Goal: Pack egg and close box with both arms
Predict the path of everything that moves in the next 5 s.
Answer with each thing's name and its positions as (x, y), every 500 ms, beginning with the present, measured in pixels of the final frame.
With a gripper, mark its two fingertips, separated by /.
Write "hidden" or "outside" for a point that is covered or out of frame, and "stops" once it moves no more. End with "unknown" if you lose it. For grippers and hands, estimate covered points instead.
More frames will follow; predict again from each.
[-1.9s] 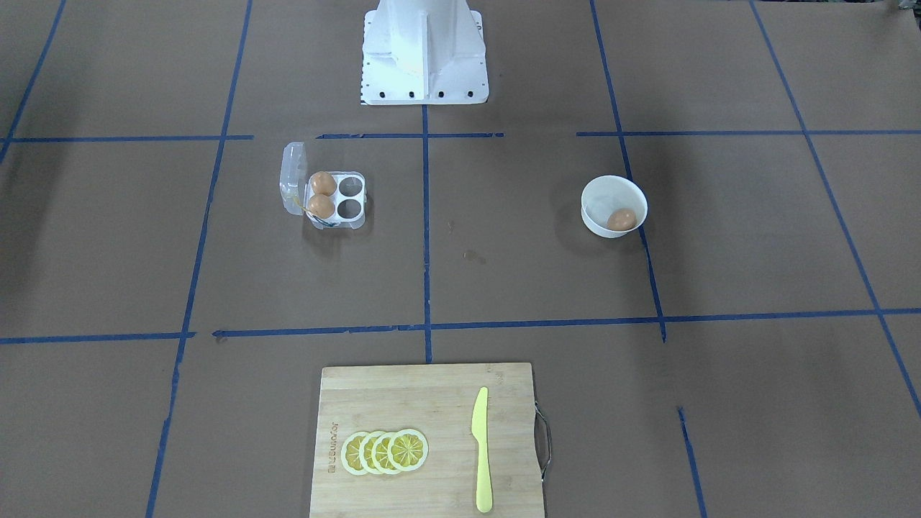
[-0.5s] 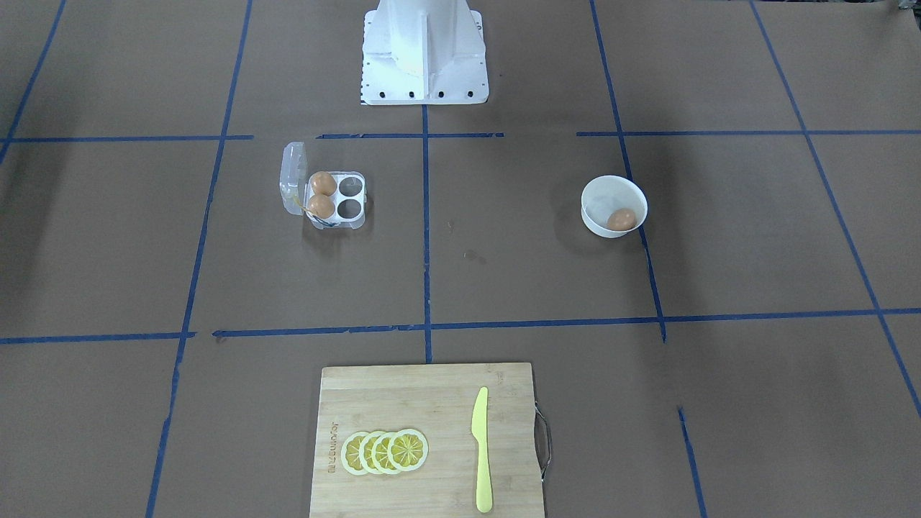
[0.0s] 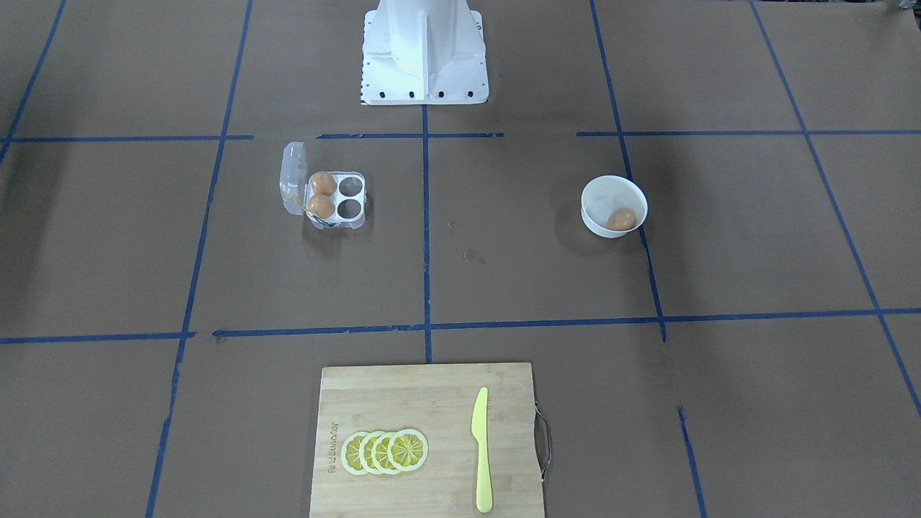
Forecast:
robot's left gripper: outside outside outside/(871, 211) (801, 228)/(751, 193) (700, 213)/(657, 187) (661, 210)/(617, 188) (638, 214)/(600, 195) (630, 213)/(593, 193) (633, 217)/(597, 196) stops

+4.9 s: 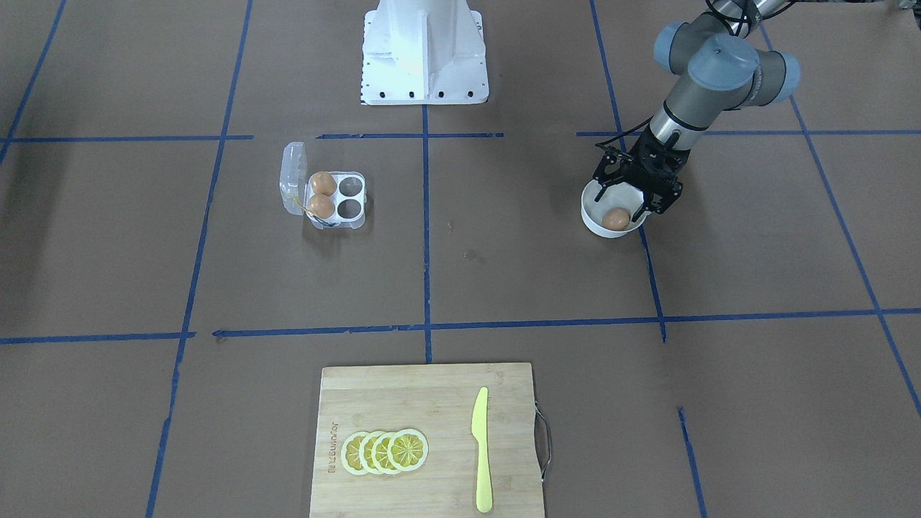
brown egg: (616, 219) (613, 218) (611, 218) (608, 218) (607, 219) (620, 222) (594, 219) (562, 213) (501, 195) (438, 175) (375, 156)
robot's left gripper: (632, 219)/(599, 200) (629, 223)/(597, 204) (624, 224)/(596, 208) (621, 224)/(595, 210) (618, 225)/(598, 212) (633, 229)/(612, 215) (622, 221)/(602, 204) (577, 222)/(558, 201) (497, 195)/(484, 170) (434, 173)/(425, 147) (384, 168)/(374, 145)

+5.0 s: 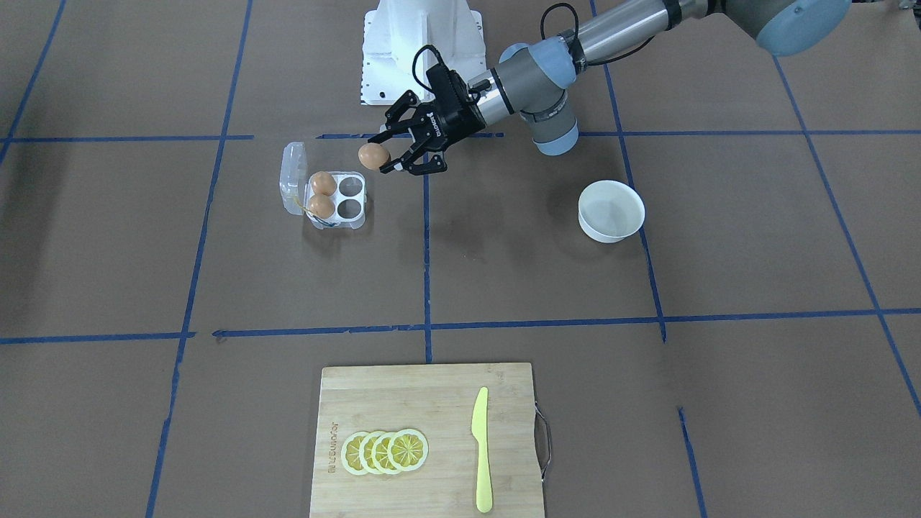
brown egg: (373, 155) (358, 168) (350, 173) (346, 174) (343, 175) (340, 174) (346, 181) stops
robot's left gripper: (382, 169)/(373, 145) (366, 181)/(356, 159) (360, 187)/(350, 165) (354, 188)/(344, 166) (351, 188)/(341, 166) (348, 187)/(338, 164) (352, 189)/(337, 158) (353, 190)/(332, 147) (387, 186)/(362, 143) (487, 207)/(446, 170) (682, 243)/(614, 218)

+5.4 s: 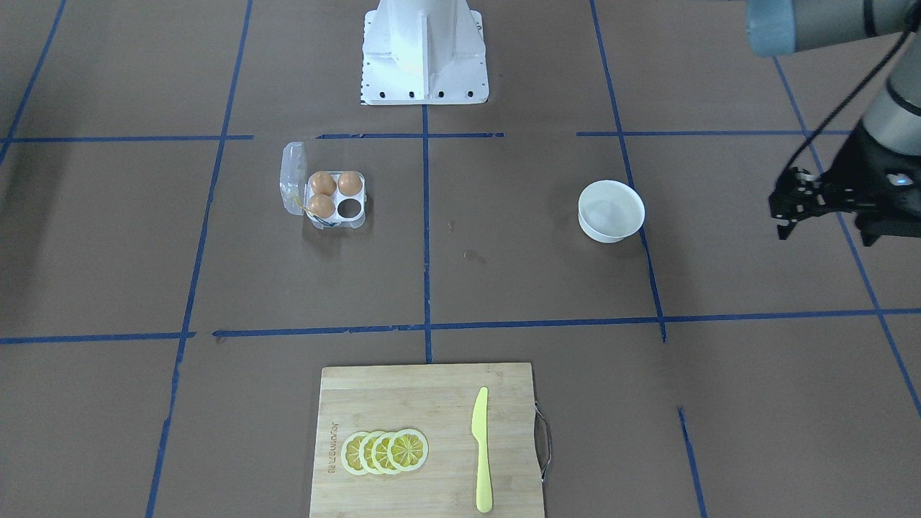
robot's left gripper: (860, 239)/(782, 233) outside outside outside outside outside outside stops
robot's right gripper: outside outside outside outside (93, 202)/(37, 216) (215, 195)/(166, 205) (313, 180)/(266, 189) (354, 171)/(307, 181) (331, 188)/(282, 191) (244, 217)/(187, 221) (64, 224)/outside

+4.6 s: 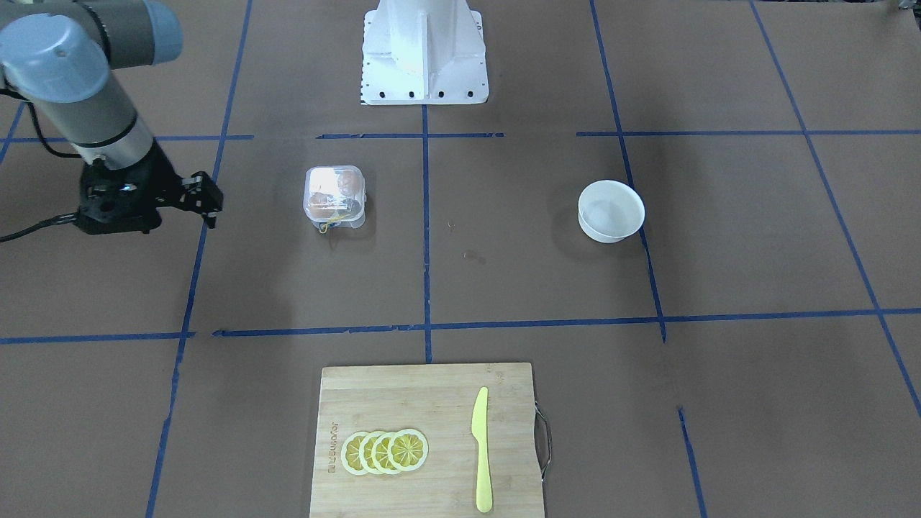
robot's right gripper: (210, 223)/(150, 228) (24, 222)/outside outside outside outside stops

